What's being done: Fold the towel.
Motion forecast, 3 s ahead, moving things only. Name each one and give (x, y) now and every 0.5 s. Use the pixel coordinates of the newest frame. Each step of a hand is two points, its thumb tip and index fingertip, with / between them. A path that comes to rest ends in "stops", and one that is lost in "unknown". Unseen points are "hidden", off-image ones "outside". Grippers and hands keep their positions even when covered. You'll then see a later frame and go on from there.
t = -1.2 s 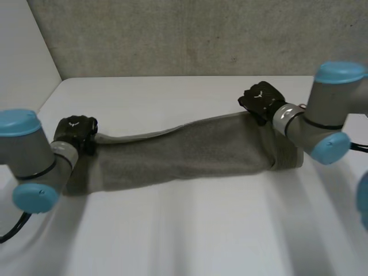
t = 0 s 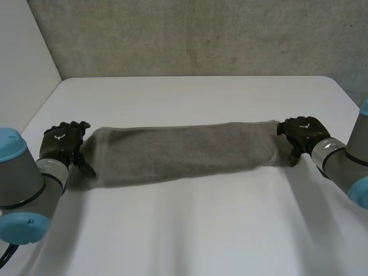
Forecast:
gray towel: (181, 152) (201, 154) (225, 157) (219, 159) (209, 160) (205, 161) (194, 162)
left robot hand: (94, 175)/(89, 126) (99, 181)/(93, 132) (99, 151)/(92, 93) (118, 144)/(116, 83) (145, 175)/(151, 119) (148, 186)/(158, 131) (141, 164)/(148, 103)
right robot hand: (292, 161)/(279, 133) (326, 159)/(319, 146) (313, 121)/(306, 110) (270, 127)/(255, 107) (261, 167)/(244, 141) (252, 160)/(242, 143) (212, 132)/(201, 116)

